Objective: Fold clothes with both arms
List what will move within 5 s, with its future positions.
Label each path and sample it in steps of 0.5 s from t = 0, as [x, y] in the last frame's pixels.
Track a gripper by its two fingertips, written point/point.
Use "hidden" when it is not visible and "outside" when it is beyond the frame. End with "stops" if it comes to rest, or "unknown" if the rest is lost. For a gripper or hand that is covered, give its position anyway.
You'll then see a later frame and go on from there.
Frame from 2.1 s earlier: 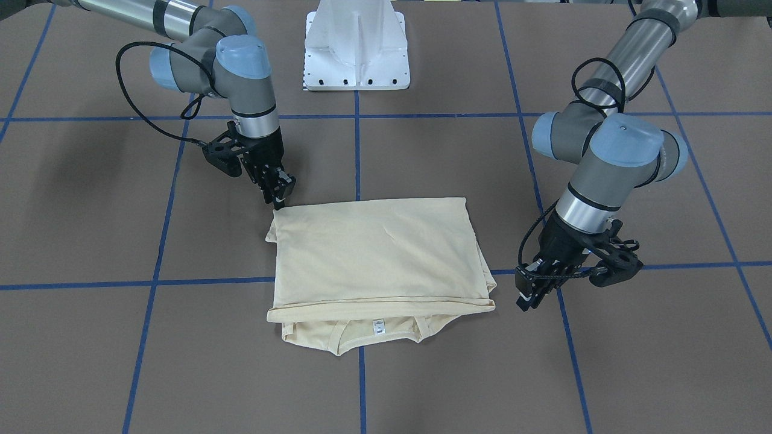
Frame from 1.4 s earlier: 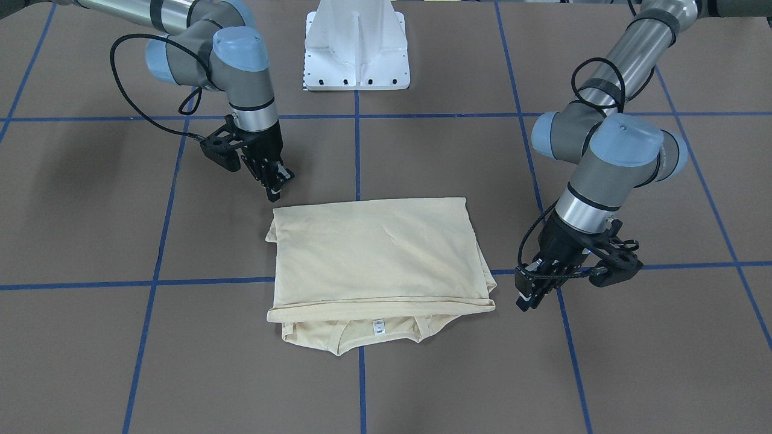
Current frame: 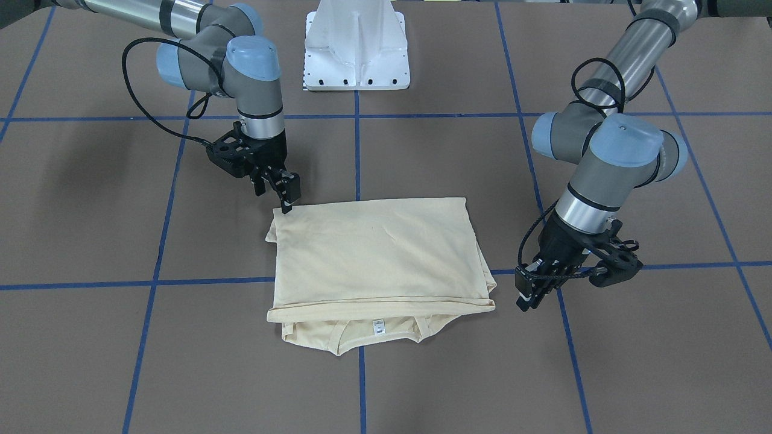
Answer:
cream T-shirt: [378, 269] [378, 269] [378, 269] [378, 269] [362, 245] [346, 219] [327, 179] [315, 154] stops
robot's left gripper: [530, 307]/[521, 309] [530, 307]/[521, 309] [530, 307]/[522, 309] [529, 307]/[520, 309] [527, 307]/[518, 309] [519, 298]/[510, 300] [496, 273]/[488, 275] [469, 216]/[455, 217] [446, 183]/[432, 185] [432, 161]/[418, 166] [428, 152]/[414, 156]
robot's right gripper: [285, 213]/[262, 197] [289, 215]/[266, 199] [285, 216]/[270, 206] [276, 211]/[276, 210] [278, 198]/[278, 197] [283, 127]/[283, 126] [283, 69]/[282, 69] [294, 59]/[273, 53] [299, 120]/[267, 106] [265, 189]/[233, 170] [260, 208]/[226, 189]

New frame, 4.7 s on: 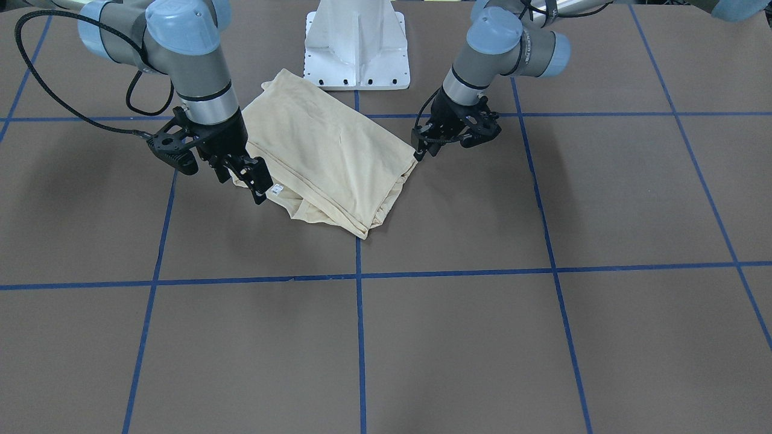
cream T-shirt: [315, 154] [315, 154] [315, 154] [315, 154] [315, 154] [315, 154] [331, 170] [352, 191] [369, 207] [373, 212] [378, 216]
robot's left gripper: [430, 155]/[417, 160] [426, 151]/[412, 155] [422, 148]/[409, 152] [422, 150]/[409, 154] [422, 152]/[410, 156] [419, 154]/[410, 157] [415, 157]/[415, 157] [439, 197]/[439, 197] [445, 277]/[443, 278] [458, 292]/[439, 295] [497, 274]/[479, 275]
robot's right gripper: [260, 203]/[227, 183] [258, 209]/[225, 190] [256, 211]/[223, 191] [254, 214]/[221, 194] [249, 217]/[216, 196] [244, 218]/[212, 197] [239, 219]/[207, 198] [227, 218]/[195, 197] [225, 211]/[193, 190] [290, 173]/[257, 158] [336, 131]/[297, 127]

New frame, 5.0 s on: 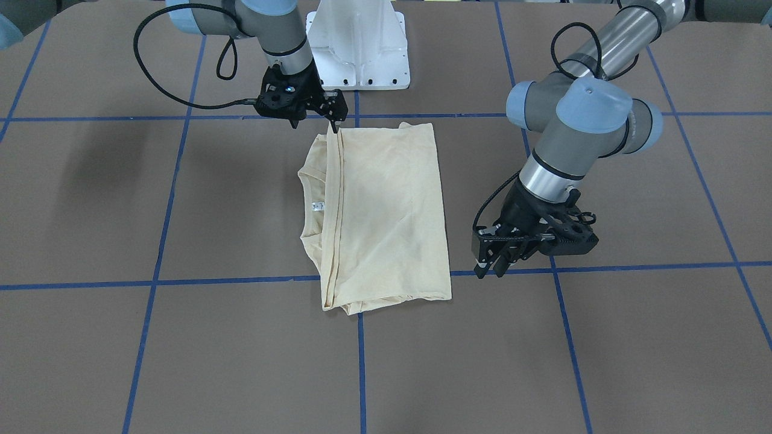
robot's left gripper: [495, 275]/[477, 277] [509, 264]/[491, 264] [515, 261]/[496, 262] [515, 260]/[497, 261] [515, 259]/[497, 261] [514, 259]/[496, 261] [510, 256]/[493, 258] stops
robot's right gripper: [336, 133]/[298, 128] [337, 123]/[307, 130] [344, 126]/[320, 132] [342, 125]/[324, 130] [339, 127]/[329, 130] [332, 130]/[331, 130] [313, 125]/[313, 125] [314, 124]/[313, 124] [329, 133]/[308, 131] [340, 145]/[308, 130] [334, 151]/[307, 132]

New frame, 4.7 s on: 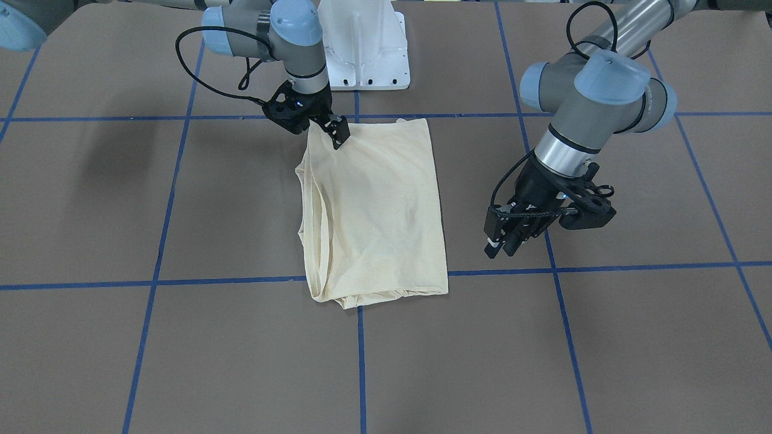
robot's left gripper: [506, 254]/[489, 256] [505, 254]/[488, 256] [504, 254]/[487, 255] [504, 254]/[487, 255] [487, 239]/[471, 241] [468, 171]/[445, 172] [443, 123]/[421, 127] [429, 119]/[412, 126] [425, 116]/[410, 123] [419, 116]/[408, 122] [411, 115]/[411, 115]
robot's right gripper: [338, 148]/[308, 130] [333, 152]/[308, 132] [329, 149]/[314, 137] [323, 144]/[321, 142] [325, 139]/[322, 137] [322, 137]/[320, 135] stops

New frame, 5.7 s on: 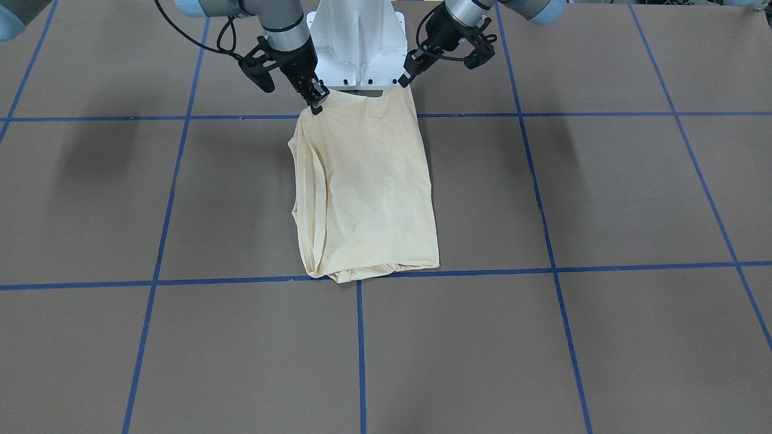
cream T-shirt: [363, 187] [364, 200] [365, 211] [367, 220] [375, 233] [380, 242] stops
robot's left gripper: [400, 77]/[400, 77] [403, 106]/[403, 106] [420, 192]/[420, 192] [443, 263]/[443, 263] [488, 294]/[474, 305] [531, 281]/[500, 286] [647, 261]/[602, 251] outside outside outside outside
robot's right gripper: [317, 105]/[316, 103] [313, 138]/[312, 136] [319, 205]/[318, 203] [320, 252]/[317, 248] [304, 315]/[279, 282] [251, 320]/[220, 289] [101, 308]/[61, 291] outside outside outside outside

